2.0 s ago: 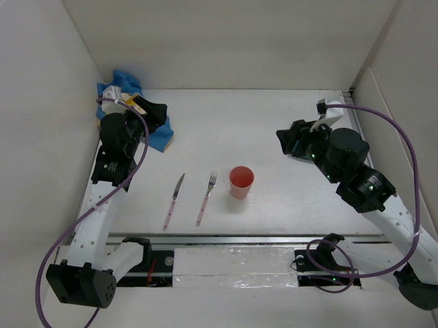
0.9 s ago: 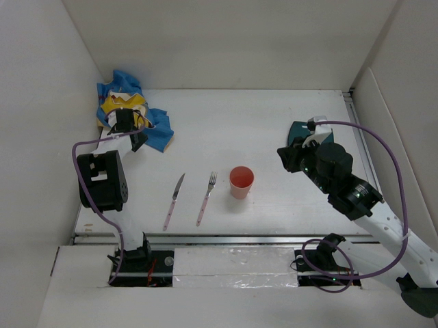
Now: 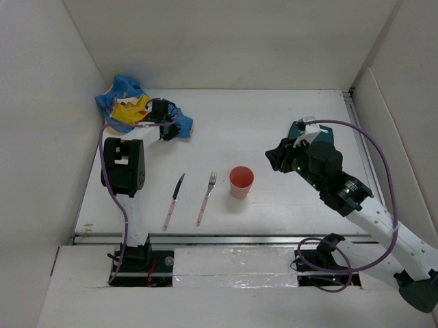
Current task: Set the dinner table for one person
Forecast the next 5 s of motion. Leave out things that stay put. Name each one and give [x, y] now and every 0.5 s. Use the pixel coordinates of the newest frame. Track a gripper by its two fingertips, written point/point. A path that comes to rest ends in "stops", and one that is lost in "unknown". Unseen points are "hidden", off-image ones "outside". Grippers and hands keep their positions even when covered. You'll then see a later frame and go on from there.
blue Pikachu placemat: [137, 111] [209, 126] stops
robot's left gripper: [177, 135]/[179, 134] [246, 118]/[256, 115] [189, 128]/[196, 123] [166, 154]/[171, 143] [169, 145]/[172, 138] [170, 143]/[171, 140] [164, 141]/[165, 139] [166, 152]/[172, 140] [169, 145]/[173, 138] [170, 141]/[171, 139] [164, 135]/[165, 133]
robot's right gripper: [266, 151]/[274, 149] [266, 145]/[280, 145] [276, 143]/[276, 143] [269, 138]/[277, 142] [268, 136]/[274, 139] [267, 135]/[274, 140] [266, 132]/[272, 138] [265, 128]/[271, 135] [264, 129]/[270, 136] [264, 126]/[271, 135] [263, 125]/[268, 131]

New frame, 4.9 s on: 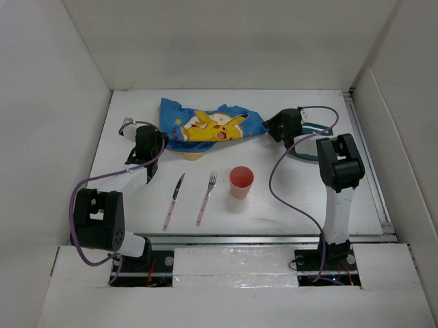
blue Pikachu placemat: [208, 127] [208, 128] [208, 128] [209, 128] [211, 120] [218, 96] [224, 72] [226, 89] [225, 123] [229, 127] [229, 130]
robot's left gripper: [164, 134]/[165, 133] [165, 137]/[166, 135] [165, 135]/[166, 133] [165, 134]/[166, 132] [155, 103]/[156, 102] [143, 73]/[144, 72] [159, 68]/[160, 66] [158, 75]/[158, 74] [173, 149]/[173, 148] [173, 153]/[174, 151] [165, 149]/[170, 143]
robot's right gripper: [263, 124]/[269, 131] [262, 127]/[266, 133] [262, 125]/[266, 129] [265, 128]/[265, 128] [287, 98]/[287, 98] [324, 64]/[324, 64] [296, 61]/[296, 61] [298, 62]/[298, 62] [280, 141]/[280, 141] [284, 156]/[284, 156] [286, 143]/[293, 147]

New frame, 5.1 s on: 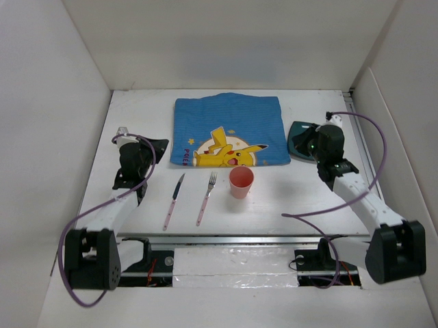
dark green square plate: [311, 141] [311, 141] [311, 141] [310, 140] [318, 138] [280, 129] [237, 120] [227, 128] stops
robot's left gripper: [165, 142]/[167, 139] [163, 135]/[168, 134] [170, 152]/[178, 151] [169, 152]/[177, 152] [169, 152]/[176, 151] [169, 152]/[176, 151] [168, 151]/[175, 151] [170, 152]/[177, 151] [170, 152]/[177, 151] [169, 151]/[176, 151] [164, 149]/[169, 148]
robot's right gripper: [294, 138]/[294, 138] [329, 147]/[338, 158] [328, 153]/[332, 165] [325, 152]/[325, 159] [332, 149]/[332, 149] [297, 128]/[297, 129] [248, 128]/[248, 129] [243, 137]/[243, 138] [241, 135]/[242, 139] [249, 116]/[256, 130] [249, 119]/[249, 119]

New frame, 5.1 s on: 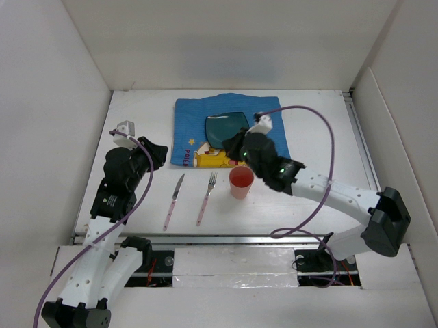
pink-handled knife: [174, 201] [174, 201] [174, 201] [176, 200] [180, 193] [199, 154] [262, 105] [259, 128] [257, 136] stops
robot's left gripper: [161, 148]/[166, 146] [149, 136]/[158, 132] [148, 133]/[158, 130] [149, 134]/[159, 131] [146, 134]/[156, 130] [143, 134]/[154, 130] [166, 141]/[175, 139] [184, 156]/[196, 155] [190, 176]/[202, 175] [196, 188]/[205, 189] [200, 197]/[209, 198]
robot's right gripper: [224, 141]/[224, 141] [167, 204]/[181, 201] [169, 211]/[182, 208] [177, 208]/[182, 207] [183, 207]/[183, 207] [199, 152]/[199, 152] [261, 122]/[261, 122] [259, 135]/[259, 135] [259, 142]/[259, 142] [257, 139]/[269, 142] [276, 135]/[280, 136]

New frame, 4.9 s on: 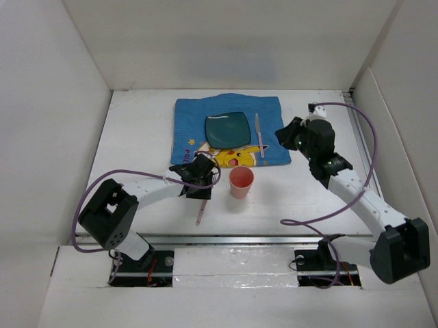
pink-handled fork: [207, 198] [206, 199] [201, 137] [191, 131] [192, 135] stops
pink plastic cup: [241, 182] [241, 182] [241, 182] [241, 182] [241, 182] [241, 182] [241, 182] [241, 182] [244, 145] [258, 101] [269, 96]
robot's left gripper: [199, 196]/[208, 197] [204, 202]/[208, 202] [200, 139]/[203, 139] [189, 134]/[192, 134] [191, 140]/[194, 139] [190, 139]/[197, 139] [190, 106]/[194, 105] [166, 148]/[175, 148] [172, 157]/[182, 158] stops
robot's right gripper: [276, 131]/[278, 132] [277, 143]/[281, 144] [272, 147]/[278, 148] [268, 149]/[274, 150] [265, 151]/[272, 153] [261, 152]/[273, 154] [258, 158]/[262, 157] [245, 174]/[258, 171] [251, 161]/[251, 161] [275, 79]/[275, 79] [284, 92]/[284, 92]

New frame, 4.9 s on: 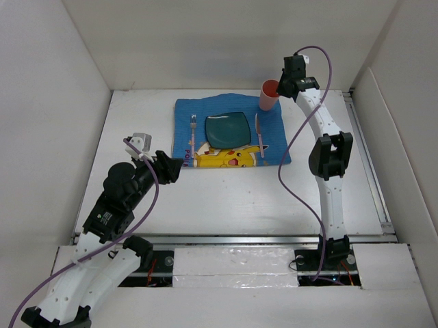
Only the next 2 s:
robot's left gripper: [169, 157]/[183, 159] [171, 157]/[185, 159] [171, 157]/[185, 158] [165, 156]/[182, 156] [155, 154]/[174, 153]
robot's right gripper: [282, 92]/[282, 92] [283, 97]/[283, 97] [279, 94]/[287, 96] [281, 80]/[298, 87] [300, 124]/[318, 124]

